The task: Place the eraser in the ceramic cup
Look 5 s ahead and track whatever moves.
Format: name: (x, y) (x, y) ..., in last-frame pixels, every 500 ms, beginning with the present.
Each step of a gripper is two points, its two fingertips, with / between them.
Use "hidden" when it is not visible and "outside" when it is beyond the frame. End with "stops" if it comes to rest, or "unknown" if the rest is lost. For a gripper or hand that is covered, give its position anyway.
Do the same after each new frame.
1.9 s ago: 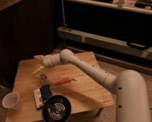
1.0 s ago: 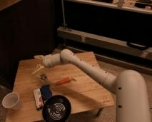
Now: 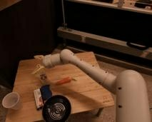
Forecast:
robot's right gripper: (32, 72)/(35, 57) (34, 71)/(31, 54) (35, 71)/(21, 56) (41, 78)/(28, 64) (44, 81)/(32, 66) (43, 80)/(28, 66) (40, 78)/(19, 74) (39, 78)/(18, 80) (37, 82)/(16, 86) (38, 89)/(18, 95) (43, 92)/(23, 96)

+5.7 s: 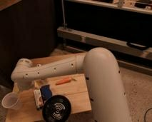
whiteboard eraser: (38, 99) (38, 99) (38, 99) (38, 99) (38, 99) (38, 99) (38, 99) (38, 99) (38, 99) (37, 100) (34, 102)
robot's right gripper: (37, 89)/(17, 94) (42, 89)/(23, 90) (40, 89)/(21, 90) (39, 89)/(20, 92) (39, 90)/(20, 94) (38, 93)/(19, 97) (40, 93)/(21, 97) (41, 93)/(23, 97) (40, 95)/(22, 99) (38, 96)/(23, 99) (36, 96)/(24, 99)

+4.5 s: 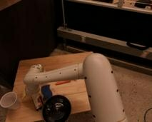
whiteboard eraser: (37, 100) (34, 102) (33, 103) (34, 103) (35, 98) (34, 88) (29, 76) (24, 73) (19, 66) (13, 56) (9, 49)
robot's right gripper: (38, 96)/(23, 99) (36, 96)/(24, 99) (36, 97)/(24, 101) (32, 98)/(29, 99) (34, 92)/(32, 93) (32, 81)/(30, 81) (27, 70)/(25, 70) (23, 68)/(20, 68) (13, 59)/(10, 59) (7, 45)/(4, 45) (9, 45)/(6, 45)

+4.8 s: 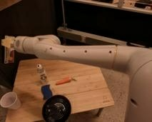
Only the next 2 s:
whiteboard eraser: (9, 50) (8, 49) (7, 49) (2, 53) (0, 61)
robot's right gripper: (7, 44)/(4, 44) (10, 44)/(7, 45) (6, 43)/(4, 44) outside outside

